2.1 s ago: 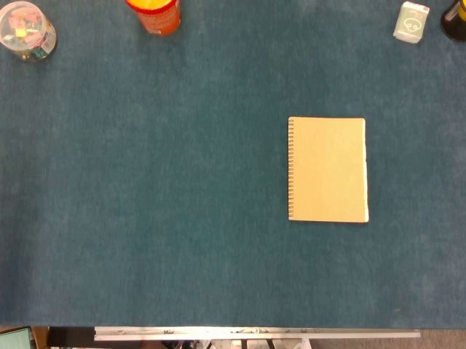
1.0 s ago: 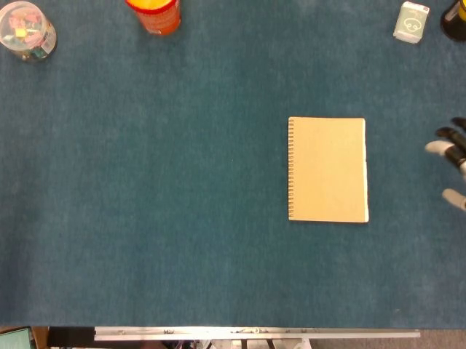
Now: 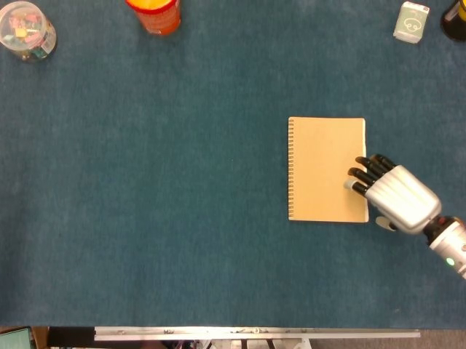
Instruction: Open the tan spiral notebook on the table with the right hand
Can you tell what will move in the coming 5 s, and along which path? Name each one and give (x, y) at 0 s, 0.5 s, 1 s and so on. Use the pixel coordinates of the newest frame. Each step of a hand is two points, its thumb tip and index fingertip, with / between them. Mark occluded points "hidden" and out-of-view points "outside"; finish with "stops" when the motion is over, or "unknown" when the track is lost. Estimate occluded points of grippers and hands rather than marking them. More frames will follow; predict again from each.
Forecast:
tan spiral notebook: (328, 169) (328, 169) (327, 169) (325, 167) (321, 164) (319, 164) (325, 163) (321, 161) (291, 156) (277, 150) (298, 151)
right robot hand: (377, 219)/(346, 185) (371, 214)/(340, 182) (368, 208)/(337, 174) (366, 203)/(336, 168) (360, 200)/(335, 171) (355, 196)/(337, 176) (356, 188)/(343, 174) (340, 179)/(329, 170) (292, 172)/(280, 168) (277, 167)/(266, 163) (305, 168)/(293, 163)

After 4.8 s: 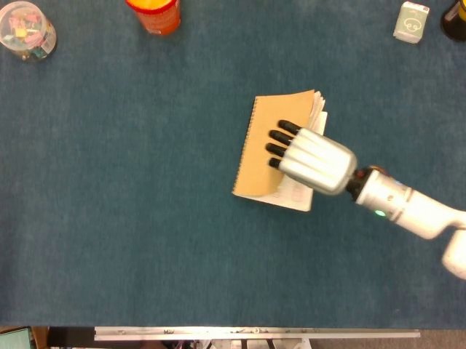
tan spiral notebook: (281, 151) (323, 151) (300, 159) (289, 157) (279, 154) (272, 156) stops
right robot hand: (285, 169)/(273, 164) (336, 167)/(323, 161) (277, 180)/(258, 174) (246, 175)/(228, 169) (223, 171)/(206, 166) (215, 155)/(176, 137) (245, 143)/(201, 115) (306, 142)/(262, 103) (380, 156)/(338, 107) (405, 167)/(367, 114) outside

